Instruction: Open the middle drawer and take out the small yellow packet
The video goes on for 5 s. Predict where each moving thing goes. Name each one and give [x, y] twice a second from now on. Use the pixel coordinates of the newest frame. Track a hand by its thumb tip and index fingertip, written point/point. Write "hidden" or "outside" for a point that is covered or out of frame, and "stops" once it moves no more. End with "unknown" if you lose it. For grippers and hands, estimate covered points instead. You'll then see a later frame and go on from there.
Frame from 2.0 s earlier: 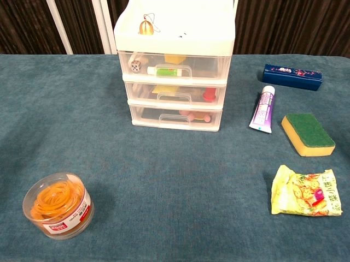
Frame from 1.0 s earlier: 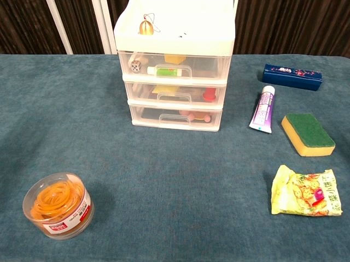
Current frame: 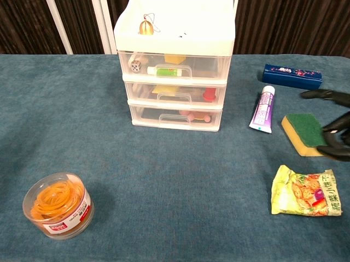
black five-fingered robot hand: [317, 148]/[301, 95] [237, 142]/[231, 100] [202, 147]/[201, 109] [176, 140]/[175, 108] [167, 128]/[166, 101] [163, 124]/[163, 100] [157, 122]/[160, 99] [155, 124]/[159, 101] [155, 121]/[159, 99] [151, 121]/[156, 99] [150, 121]/[154, 99]

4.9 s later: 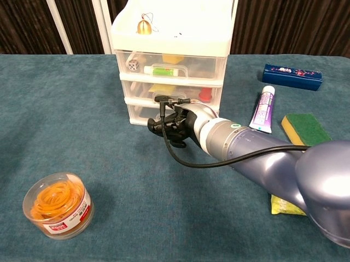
clear plastic middle drawer: [171, 93] [170, 96] [166, 99] [165, 101] [163, 104] [161, 107] [159, 111] stops
small yellow packet: [162, 88] [160, 92] [157, 98] [155, 101] [152, 105] [149, 109] [147, 114] stops
black five-fingered robot hand: [150, 120]/[155, 99] [148, 123]/[153, 102] [146, 131]/[149, 108] [143, 137]/[145, 113] [140, 143]/[141, 117] [137, 149]/[137, 122] [135, 155]/[132, 128] [134, 160]/[130, 132] [131, 156]/[126, 118] [176, 113]/[164, 67] [176, 96]/[168, 65]

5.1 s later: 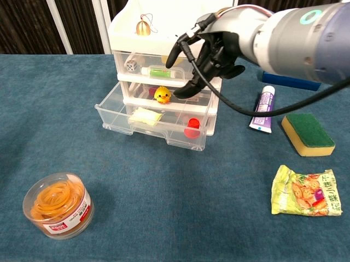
black five-fingered robot hand: [175, 94]/[167, 66] [162, 104]/[158, 78] [155, 114]/[150, 88] [153, 117]/[147, 91] [152, 117]/[145, 95] [150, 114]/[141, 96] [149, 116]/[140, 97] [150, 116]/[141, 97] [151, 118]/[142, 101] [151, 118]/[143, 106] [151, 117]/[143, 106]

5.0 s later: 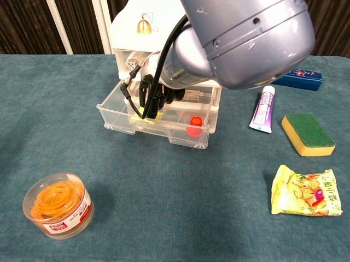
small yellow packet: [148, 115] [152, 116] [155, 116] [155, 118] [155, 114] [155, 107] [159, 84] [181, 61] [245, 91] [259, 121] [250, 140]
black five-fingered robot hand: [151, 117]/[143, 106] [154, 120]/[147, 109] [155, 121]/[150, 110] [155, 123]/[151, 110] [154, 119]/[150, 106] [154, 114]/[153, 95] [157, 91]/[159, 70] [179, 66]/[181, 43] [244, 97]/[243, 74] [257, 126]/[256, 107] [259, 136]/[250, 115]

